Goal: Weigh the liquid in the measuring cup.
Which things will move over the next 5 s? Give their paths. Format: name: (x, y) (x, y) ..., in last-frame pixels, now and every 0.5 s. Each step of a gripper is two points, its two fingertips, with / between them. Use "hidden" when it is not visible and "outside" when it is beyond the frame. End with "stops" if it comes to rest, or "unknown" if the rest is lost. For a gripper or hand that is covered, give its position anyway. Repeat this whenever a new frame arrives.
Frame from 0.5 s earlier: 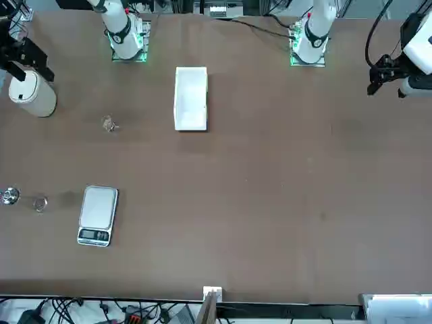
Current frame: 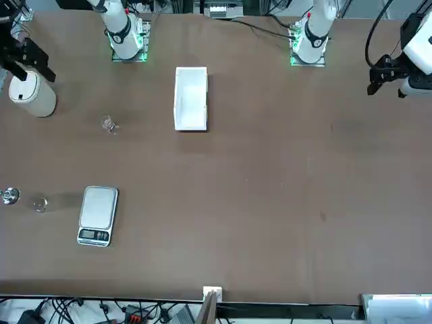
left gripper: (53, 80)/(24, 80) (77, 99)/(47, 93) (101, 118)/(70, 107) (120, 134)/(97, 118) (123, 142)/(111, 124) (126, 147)/(118, 128) (123, 146)/(118, 127) (120, 145)/(117, 126) (115, 142)/(115, 123) (109, 138)/(113, 120) (104, 134)/(111, 117)

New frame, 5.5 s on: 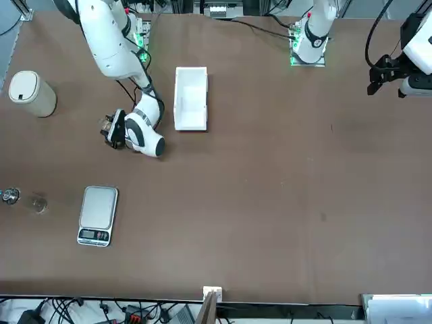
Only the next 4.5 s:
small clear glass measuring cup: (107, 124) (103, 142) (93, 174) (92, 194) (94, 201) stops
left gripper: (102, 132)/(108, 118) (97, 153)/(103, 137) (89, 184)/(93, 167) (88, 204)/(90, 186) (89, 211)/(89, 193) (102, 212)/(99, 191) (115, 204)/(106, 183) (116, 181)/(96, 166) (108, 158)/(79, 149) (73, 133)/(44, 130)

